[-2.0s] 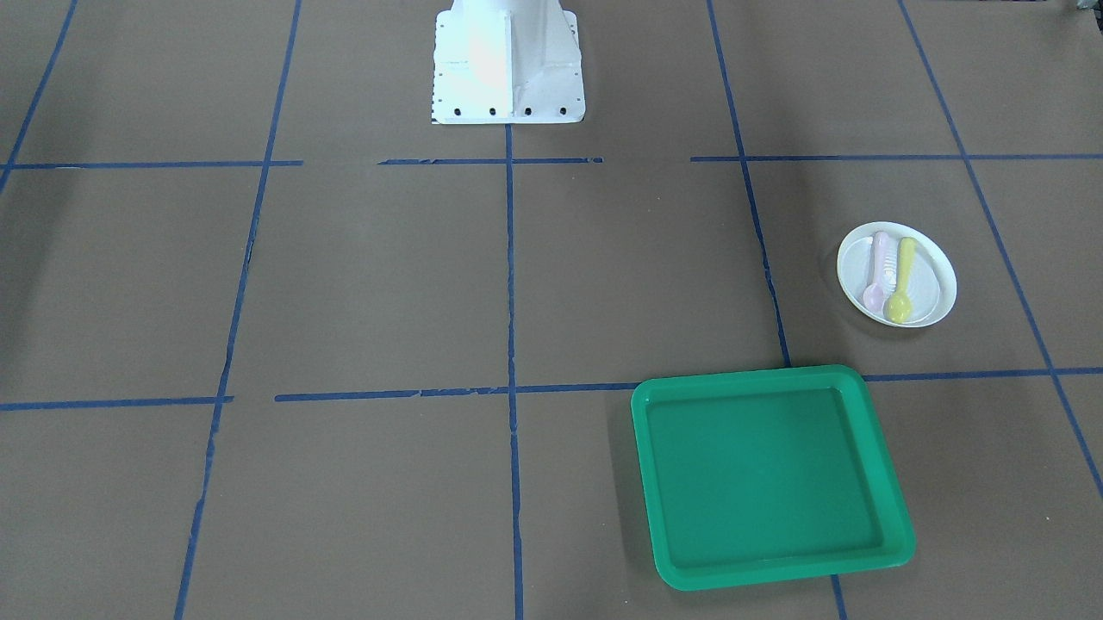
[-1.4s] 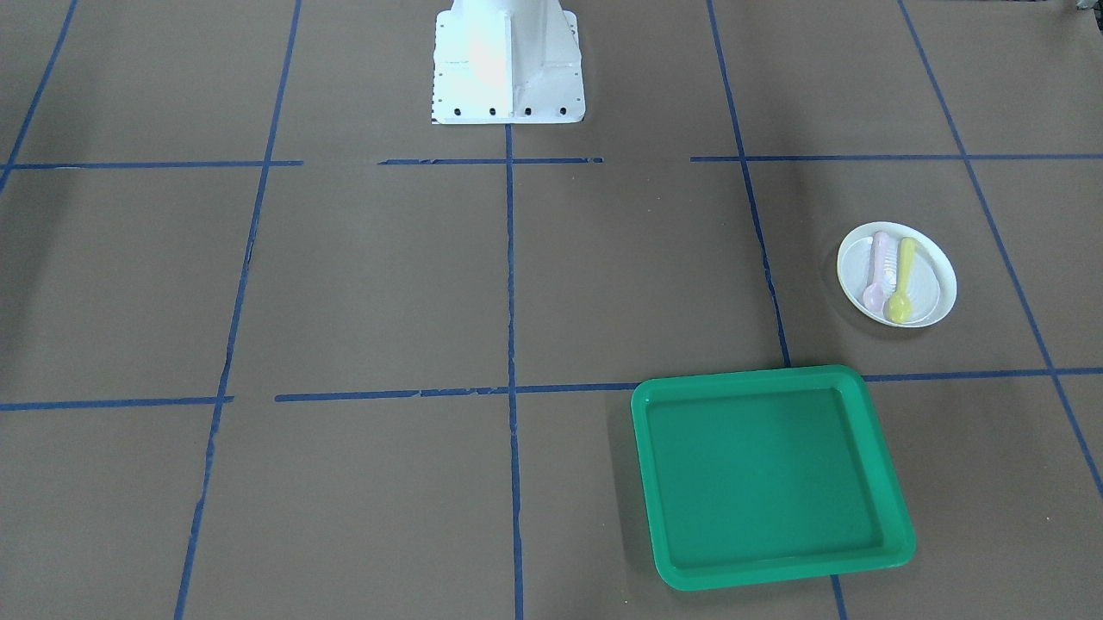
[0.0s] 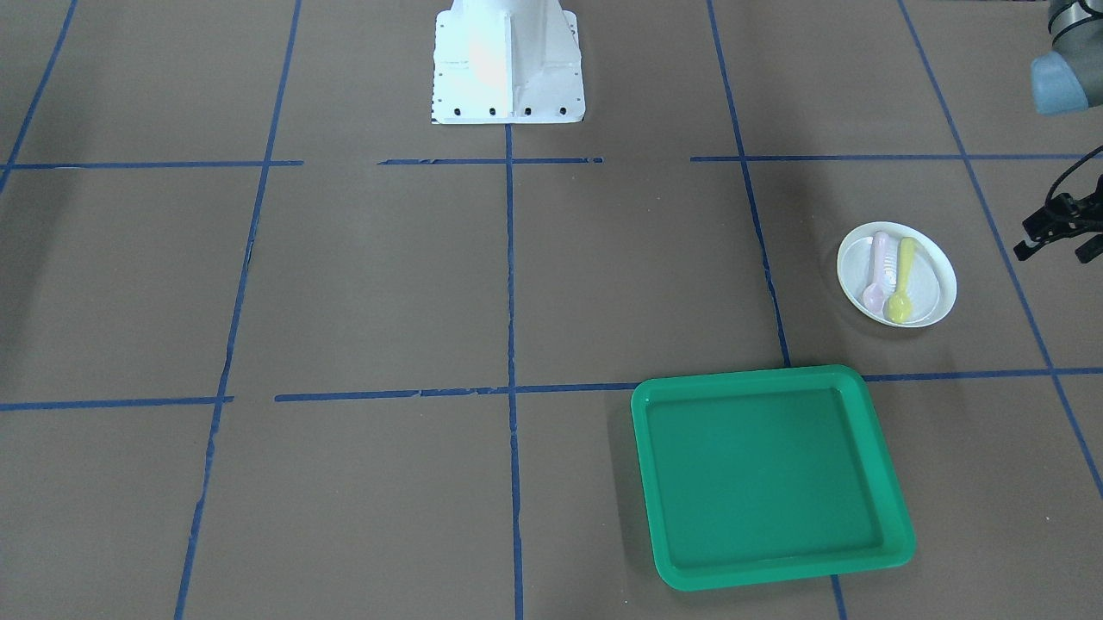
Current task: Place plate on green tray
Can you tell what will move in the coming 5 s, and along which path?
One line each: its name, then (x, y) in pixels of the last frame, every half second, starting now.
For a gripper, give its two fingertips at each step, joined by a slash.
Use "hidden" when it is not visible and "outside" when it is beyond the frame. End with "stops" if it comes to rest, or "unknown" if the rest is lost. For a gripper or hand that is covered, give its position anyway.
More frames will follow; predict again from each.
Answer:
black gripper: (1017, 251)/(1020, 258) (988, 266)/(991, 273) (959, 280)/(962, 288) (933, 292)/(937, 301) (928, 290)/(931, 298) (928, 289)/(930, 296) (935, 283)/(937, 290) (946, 270)/(948, 277) (955, 269)/(957, 276) (965, 268)/(967, 275) (955, 282)/(957, 289)

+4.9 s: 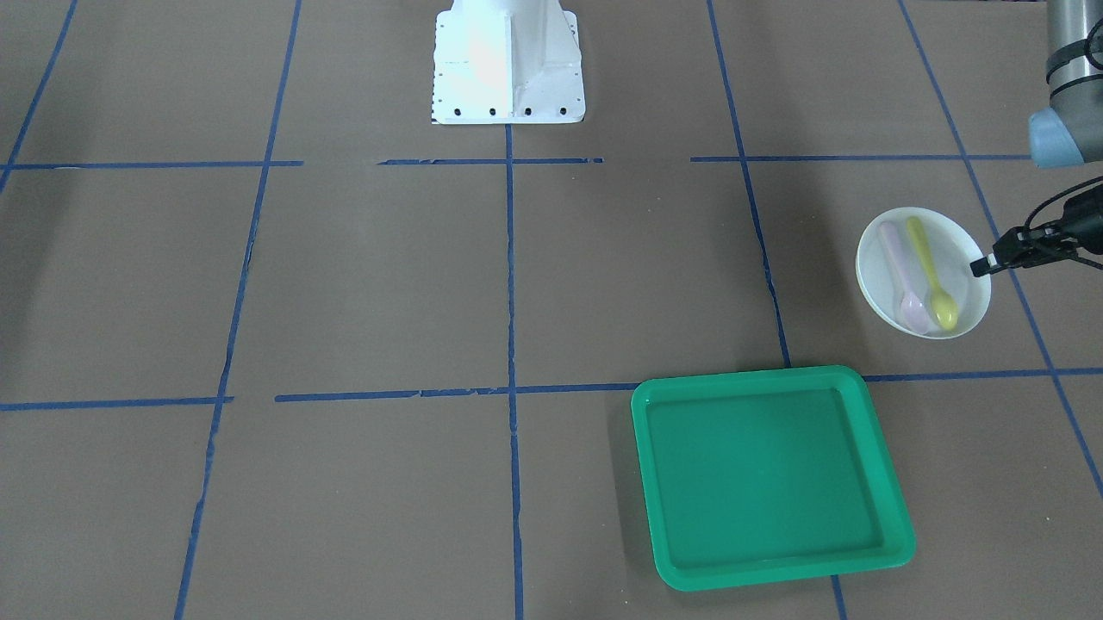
white plate with spoons: (924, 272) (866, 337) (809, 401) (760, 457) (759, 463) (757, 468) stops
black gripper: (972, 267)/(974, 274) (913, 321)/(916, 328) (855, 375)/(858, 382) (806, 422)/(810, 429) (817, 419)/(821, 427) (828, 417)/(833, 426) (836, 415)/(841, 425) outside outside outside outside

